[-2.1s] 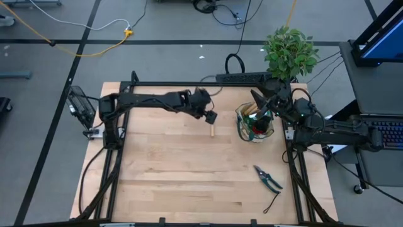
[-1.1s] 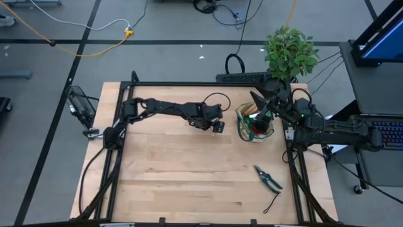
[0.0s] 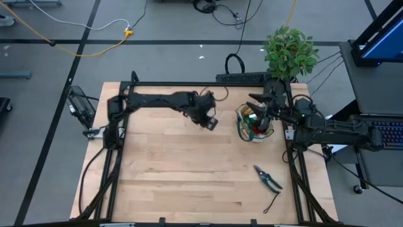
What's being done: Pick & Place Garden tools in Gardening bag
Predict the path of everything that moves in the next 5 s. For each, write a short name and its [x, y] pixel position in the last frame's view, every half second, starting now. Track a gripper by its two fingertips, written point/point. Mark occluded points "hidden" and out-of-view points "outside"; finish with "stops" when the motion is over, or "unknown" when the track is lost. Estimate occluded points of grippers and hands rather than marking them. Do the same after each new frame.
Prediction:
hand rake with wooden handle: [210, 117] [215, 111] [216, 114] [216, 113] [217, 113] [219, 114] [220, 115] [222, 113] [233, 104] [238, 96] [239, 102]
robot's left gripper: [206, 126]/[208, 127] [209, 118]/[211, 118] [211, 121]/[212, 121] [211, 120]/[213, 120] [213, 120]/[215, 120] [216, 119]/[218, 119] [216, 117]/[218, 117] [214, 107]/[221, 109] [212, 95]/[217, 96] [210, 93]/[216, 95] [209, 95]/[214, 98]
robot's right gripper: [247, 102]/[249, 95] [245, 110]/[246, 101] [226, 119]/[227, 108] [220, 120]/[220, 111] [216, 119]/[216, 110] [216, 117]/[216, 111] [217, 114]/[217, 112] [217, 114]/[218, 111] [225, 102]/[226, 100] [233, 96]/[235, 94] [234, 101]/[236, 100]

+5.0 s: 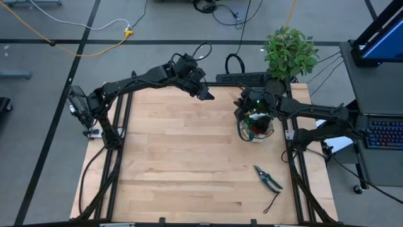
hand rake with wooden handle: [239, 102] [241, 105] [245, 105] [246, 104] [246, 102] [247, 100] [244, 101] [245, 103] [247, 106] [249, 110] [250, 114]
robot's right gripper: [234, 101]/[236, 100] [235, 104]/[237, 103] [241, 105]/[243, 104] [242, 104]/[244, 103] [241, 101]/[243, 100] [242, 99]/[243, 98] [238, 100]/[240, 99] [240, 104]/[241, 103] [243, 101]/[245, 100] [243, 104]/[245, 103] [245, 106]/[248, 104]

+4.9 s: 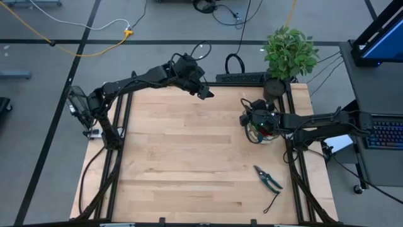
robot's left gripper: [208, 92]/[214, 95] [208, 92]/[214, 95] [208, 92]/[214, 95] [208, 92]/[213, 96] [204, 94]/[210, 98] [204, 97]/[210, 102] [204, 98]/[211, 103] [205, 99]/[211, 105] [200, 102]/[202, 108] [178, 108]/[180, 112] [173, 111]/[174, 116]
robot's right gripper: [246, 105]/[248, 104] [243, 109]/[248, 106] [244, 107]/[251, 102] [246, 120]/[248, 114] [253, 154]/[250, 148] [269, 177]/[267, 174] [286, 179]/[286, 178] [280, 178]/[279, 177] [278, 181]/[279, 177] [273, 184]/[276, 180] [272, 182]/[276, 178]

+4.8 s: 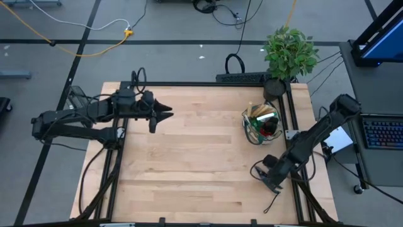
teal pruning shears: [268, 180] [267, 179] [266, 178] [261, 179] [242, 167] [231, 145] [238, 116] [248, 100] [255, 94] [263, 90] [269, 95]
robot's left gripper: [173, 109]/[174, 114] [172, 111]/[173, 116] [172, 112]/[173, 117] [172, 115]/[173, 119] [173, 123]/[173, 127] [173, 131]/[173, 135] [176, 133]/[175, 137] [186, 138]/[186, 143] [188, 138]/[187, 142] [188, 137]/[188, 141] [188, 134]/[188, 138]
robot's right gripper: [272, 183]/[276, 179] [274, 180]/[279, 176] [277, 177]/[278, 176] [266, 181]/[267, 180] [246, 175]/[246, 174] [229, 143]/[229, 142] [235, 114]/[236, 112] [250, 95]/[251, 94] [257, 89]/[257, 88] [266, 82]/[266, 81] [272, 89]/[271, 88]

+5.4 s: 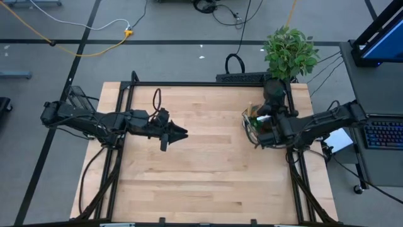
teal pruning shears: [273, 98] [268, 108] [264, 113] [259, 119] [259, 117] stops
robot's left gripper: [188, 132]/[189, 136] [188, 132]/[189, 136] [188, 132]/[189, 136] [188, 132]/[189, 136] [188, 132]/[189, 136] [188, 132]/[189, 137] [189, 128]/[189, 133] [189, 112]/[190, 116] [188, 110]/[189, 115] [187, 113]/[188, 117] [187, 115]/[186, 119]
robot's right gripper: [272, 96]/[271, 96] [268, 100]/[266, 100] [265, 104]/[263, 104] [262, 105]/[260, 104] [265, 97]/[263, 96] [271, 86]/[273, 84] [272, 85]/[274, 83] [274, 83]/[277, 81] [268, 87]/[272, 85] [267, 83]/[268, 83] [256, 84]/[258, 82]

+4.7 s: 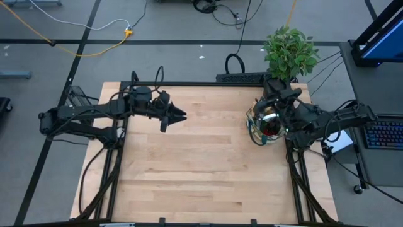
robot's right gripper: [265, 82]/[267, 82] [248, 83]/[250, 81] [248, 82]/[250, 80] [264, 91]/[266, 90] [264, 101]/[271, 98] [260, 104]/[268, 101] [258, 99]/[266, 98] [259, 100]/[265, 98] [261, 99]/[264, 99] stops

